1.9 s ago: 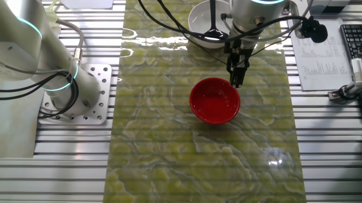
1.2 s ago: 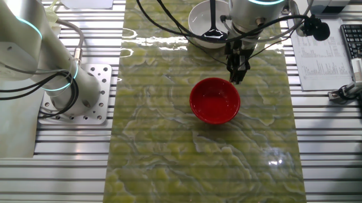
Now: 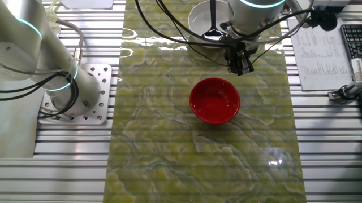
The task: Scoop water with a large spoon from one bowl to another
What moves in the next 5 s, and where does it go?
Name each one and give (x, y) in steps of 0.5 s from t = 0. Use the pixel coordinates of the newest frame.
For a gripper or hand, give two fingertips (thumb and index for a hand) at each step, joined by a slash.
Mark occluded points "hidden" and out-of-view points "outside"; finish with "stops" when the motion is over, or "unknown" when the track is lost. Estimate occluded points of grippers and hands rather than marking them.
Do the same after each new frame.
gripper: (231, 70)/(231, 70) (231, 69)/(231, 69) (232, 65)/(232, 65) (231, 59)/(231, 59) (234, 52)/(234, 52) (237, 43)/(237, 43) (239, 37)/(239, 37) (239, 35)/(239, 35) (240, 31)/(240, 31) stops

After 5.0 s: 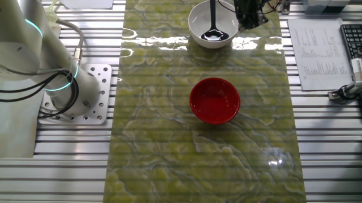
gripper: (241, 31)/(241, 31) (240, 32)/(240, 32) (240, 31)/(240, 31) (240, 30)/(240, 30) (235, 21)/(235, 21) (233, 12)/(233, 12) (233, 12)/(233, 12) (227, 9)/(233, 9) (223, 1)/(229, 1) outside outside

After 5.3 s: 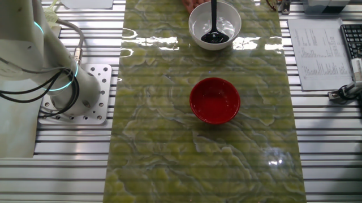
white bowl: (215, 26) (215, 27) (216, 27) (216, 29) (217, 30) (217, 30) (217, 30) (217, 31) (217, 33) stops
human hand: (191, 11)/(196, 6) (190, 11)/(197, 7) (191, 12)/(197, 8) (191, 14)/(197, 9) (191, 15)/(197, 10) (191, 15)/(197, 11) (191, 16)/(198, 11) (191, 17)/(198, 12) (192, 18)/(198, 13) stops

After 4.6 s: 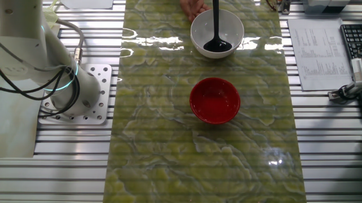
white bowl: (217, 33) (217, 35) (218, 36) (218, 36) (218, 37) (218, 37) (218, 38) (219, 39) stops
gripper: outside outside outside outside (209, 0)/outside outside outside outside outside outside outside

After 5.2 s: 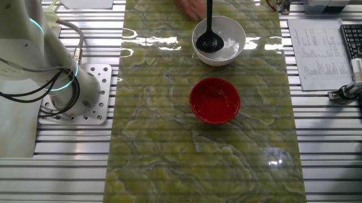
large black spoon: (209, 34) (208, 32) (208, 31) (208, 31) (208, 30) (209, 29) (212, 29) (213, 29) (214, 28) stops

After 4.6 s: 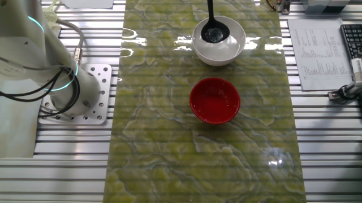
large black spoon: (214, 27) (215, 27) (216, 26) (217, 26) (216, 26) (216, 26) (216, 26) (217, 27) (218, 28) (220, 31) (223, 35)

